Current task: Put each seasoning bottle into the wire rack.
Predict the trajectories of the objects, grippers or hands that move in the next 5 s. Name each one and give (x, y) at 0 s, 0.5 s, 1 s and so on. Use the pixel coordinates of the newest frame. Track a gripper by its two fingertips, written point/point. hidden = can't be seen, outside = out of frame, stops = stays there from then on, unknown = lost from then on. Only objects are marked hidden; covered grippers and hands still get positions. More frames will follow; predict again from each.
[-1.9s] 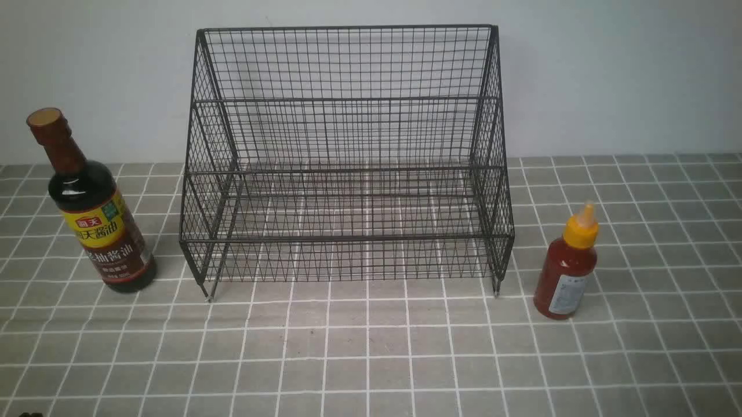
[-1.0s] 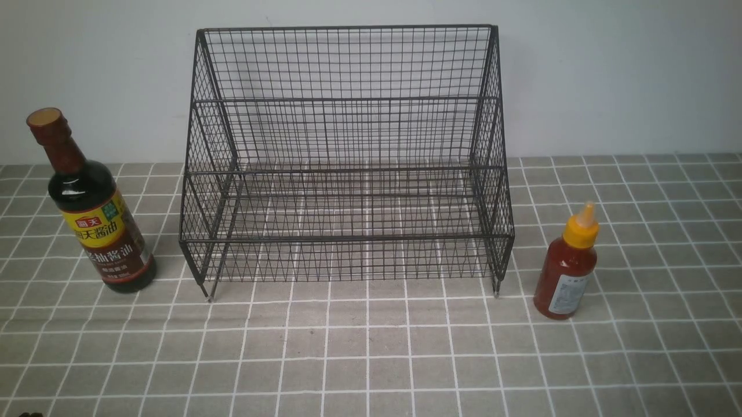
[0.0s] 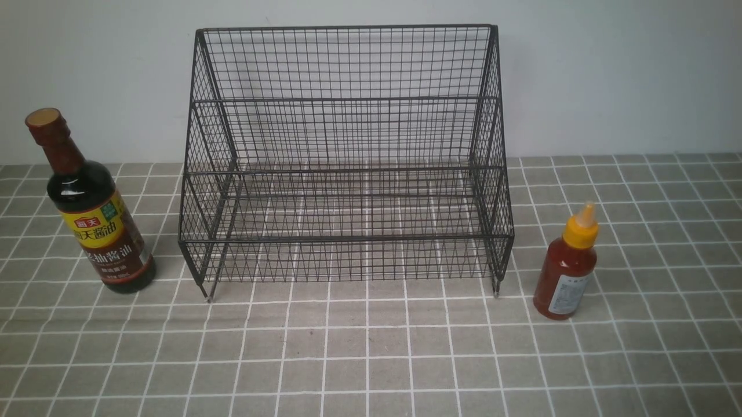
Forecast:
dark soy sauce bottle: (97, 213) (97, 213) (97, 213) (97, 213) (97, 213) (94, 213) (85, 166) (115, 120) (187, 141) (199, 104) (194, 73)
robot's left gripper: outside outside outside outside outside/(45, 90) (30, 129)/(58, 127) outside/(22, 90) outside outside outside outside

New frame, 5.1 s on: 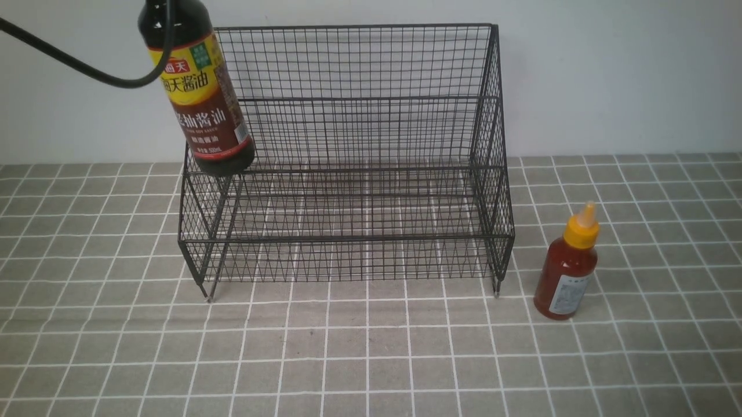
dark soy sauce bottle: (194, 67) (206, 80) (241, 146) (246, 148) (260, 148) stops
robot's left gripper: outside outside (193, 22)/(217, 20) (193, 20)/(227, 18) outside outside outside outside outside outside outside

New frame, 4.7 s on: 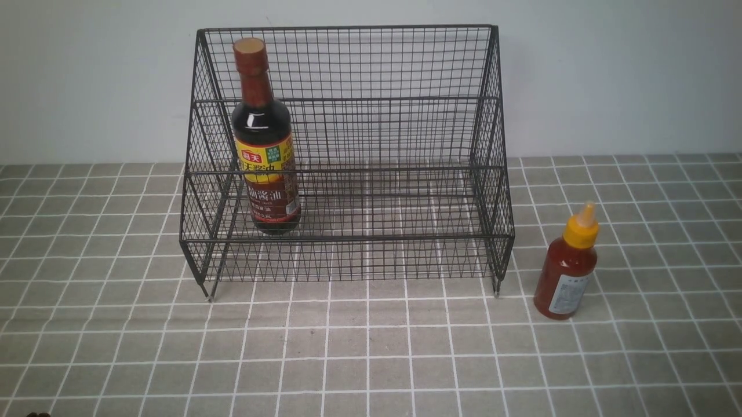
red sauce bottle with yellow cap: (568, 269) (568, 269) (568, 269) (568, 269) (568, 269) (569, 268) (577, 236) (553, 144) (465, 163) (465, 210) (474, 221)
robot's right gripper: outside outside outside outside (654, 231)/(680, 227) (568, 225)/(624, 217) (573, 235)/(599, 231) (586, 69)/(616, 61) (439, 129)/(465, 120) (463, 186)/(487, 176) (472, 177)/(519, 158)

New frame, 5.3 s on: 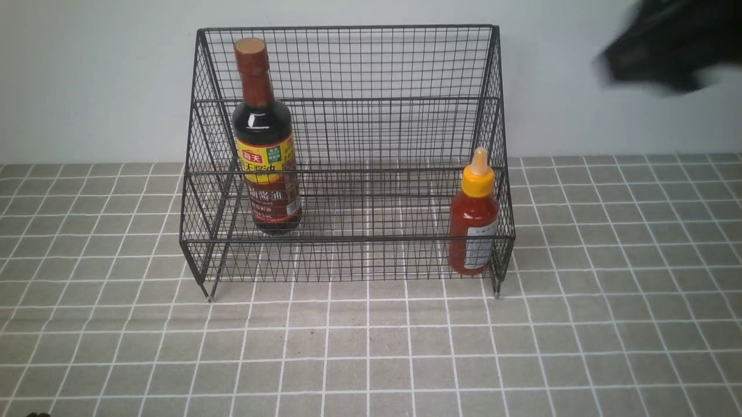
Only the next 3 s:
robot's right gripper: (635, 51)/(696, 29) outside outside outside outside stops

